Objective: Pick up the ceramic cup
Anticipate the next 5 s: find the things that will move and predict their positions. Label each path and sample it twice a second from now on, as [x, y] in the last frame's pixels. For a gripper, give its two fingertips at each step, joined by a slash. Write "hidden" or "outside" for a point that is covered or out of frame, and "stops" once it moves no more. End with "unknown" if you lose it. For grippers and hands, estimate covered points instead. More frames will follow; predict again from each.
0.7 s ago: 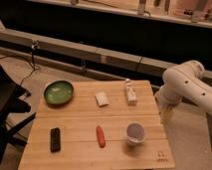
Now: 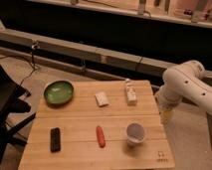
robot's right gripper: [164, 123]/[158, 99] [164, 123]/[157, 99] [164, 123]/[157, 99] [163, 124]/[156, 100] [161, 124]/[153, 100] [158, 125]/[149, 101] [157, 126]/[146, 102] [155, 128]/[142, 104] [152, 129]/[139, 106] [150, 131]/[135, 108] [149, 131]/[134, 109]

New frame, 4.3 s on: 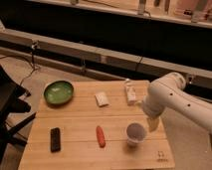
robot's right gripper: [151, 130]/[137, 107] [149, 131]/[134, 109] [144, 130]/[130, 108] [139, 131]/[124, 109] [135, 133]/[120, 113] [134, 136]/[120, 115] stops

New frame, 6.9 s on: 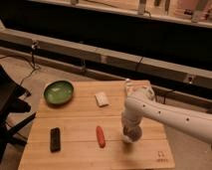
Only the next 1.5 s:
ceramic cup: [132, 134] [134, 131] [135, 129] [136, 127]
robot's right gripper: [127, 128]/[126, 127] [127, 127]/[126, 126] [129, 123]/[128, 122] [129, 121]/[128, 119]

